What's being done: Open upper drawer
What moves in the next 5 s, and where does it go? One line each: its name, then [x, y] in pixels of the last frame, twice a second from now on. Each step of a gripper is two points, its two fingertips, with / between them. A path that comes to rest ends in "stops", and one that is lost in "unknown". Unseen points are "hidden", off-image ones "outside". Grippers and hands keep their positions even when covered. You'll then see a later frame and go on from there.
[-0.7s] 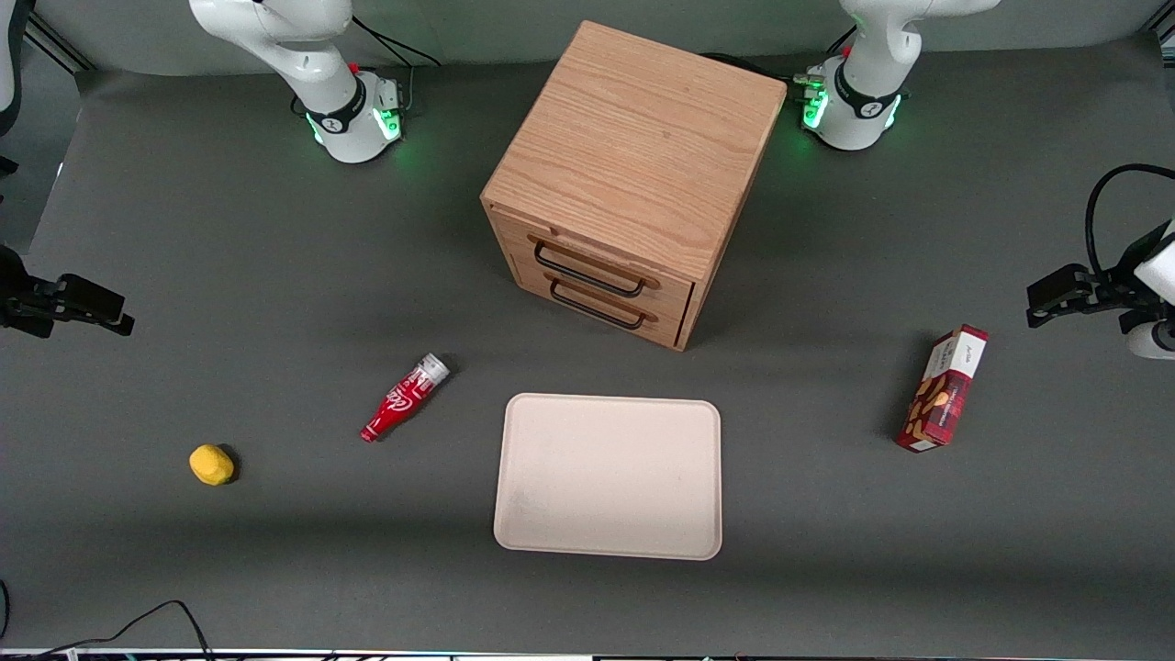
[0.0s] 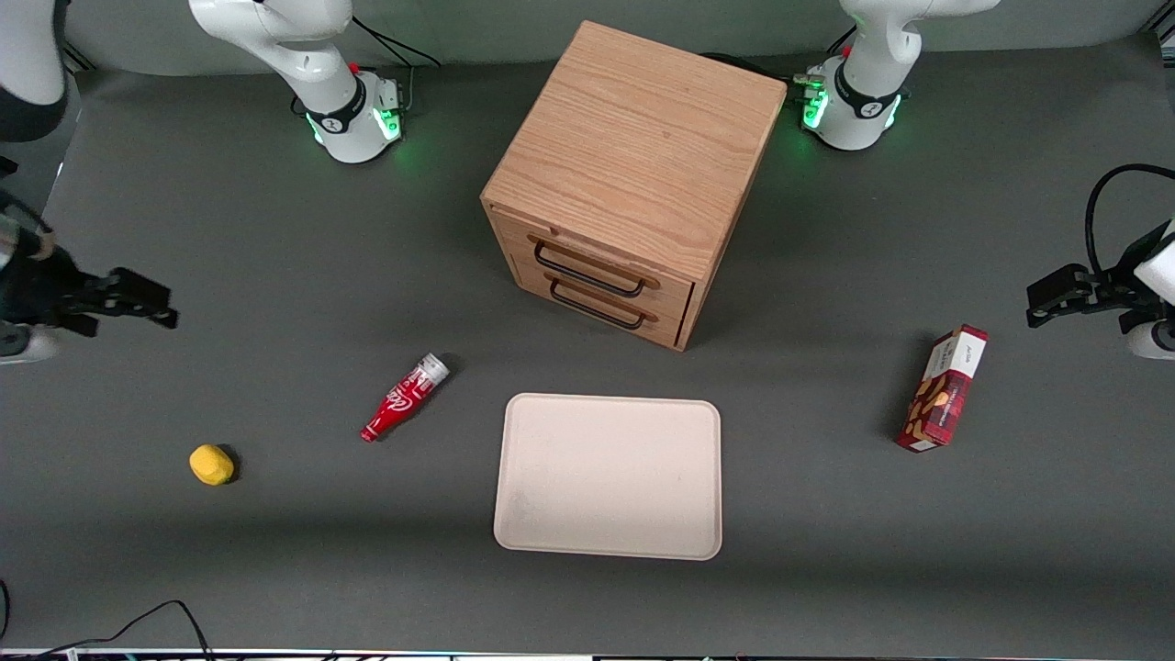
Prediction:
upper wooden drawer with black handle: [624, 195] [624, 195] [624, 195] [624, 195] [624, 195] [624, 195] [619, 205] [599, 246] [579, 289] [577, 298] [574, 306]
gripper: [101, 330]/[174, 322] [262, 303]/[328, 266] [423, 294]/[471, 241] [513, 327]/[551, 273] [565, 321]/[598, 269] [571, 329]/[603, 278] [564, 340]/[593, 288] [541, 387]/[572, 336] [505, 455]/[542, 402] [481, 483]/[521, 431] [489, 461]/[538, 420]

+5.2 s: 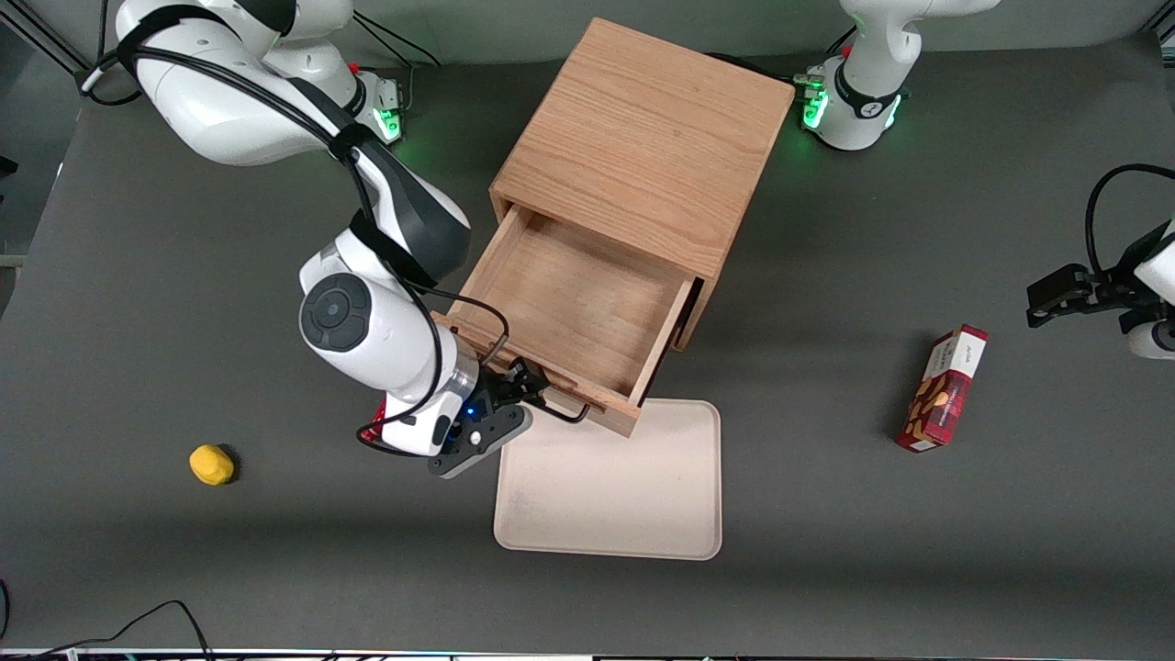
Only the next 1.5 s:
upper wooden drawer with black handle: [573, 310] [558, 330] stops
gripper: [489, 436]/[541, 403] [457, 423]/[513, 397] [247, 417]/[316, 404] [72, 387]/[142, 395]

